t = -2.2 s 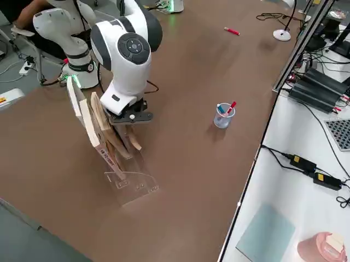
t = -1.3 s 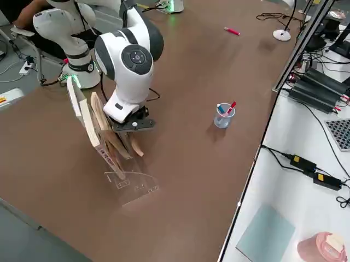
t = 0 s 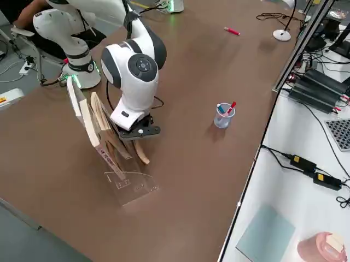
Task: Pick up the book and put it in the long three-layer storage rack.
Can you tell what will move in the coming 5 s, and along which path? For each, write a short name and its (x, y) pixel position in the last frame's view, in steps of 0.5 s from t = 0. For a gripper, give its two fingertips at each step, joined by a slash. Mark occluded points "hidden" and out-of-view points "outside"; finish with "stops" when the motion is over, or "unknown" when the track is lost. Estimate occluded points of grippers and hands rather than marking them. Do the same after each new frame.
worn dark-covered book: (133, 139) (134, 140) (134, 142) (135, 143) (135, 145) (136, 145) (134, 146) stops
black two-finger gripper: (128, 135)/(132, 133) (128, 137)/(133, 135) (129, 138)/(133, 136) (130, 140)/(134, 138) (130, 141)/(135, 139) (131, 141)/(135, 139) (130, 142)/(134, 140) (128, 143)/(133, 141) (127, 143)/(134, 140) (125, 143)/(136, 138) (124, 141)/(137, 135)

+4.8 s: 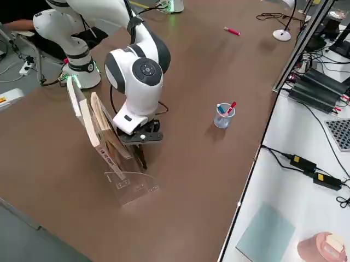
black two-finger gripper: (124, 143)/(138, 137) (123, 139)/(137, 133) (123, 134)/(137, 128) (127, 130)/(141, 123) (135, 125)/(149, 118) (149, 122)/(161, 113) (161, 119)/(173, 108) (172, 112)/(183, 101) (181, 103)/(192, 92) (190, 94)/(202, 83) (188, 82)/(201, 71)

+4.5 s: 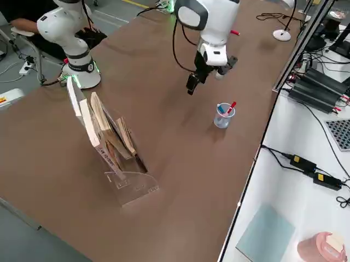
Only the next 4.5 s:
black two-finger gripper: (190, 94)/(202, 83) (188, 82)/(201, 71) (185, 70)/(199, 60) (183, 63)/(196, 53) (181, 56)/(193, 46) (180, 48)/(192, 37) (179, 39)/(190, 28) (179, 34)/(189, 23) (180, 32)/(190, 21) (180, 30)/(190, 20)

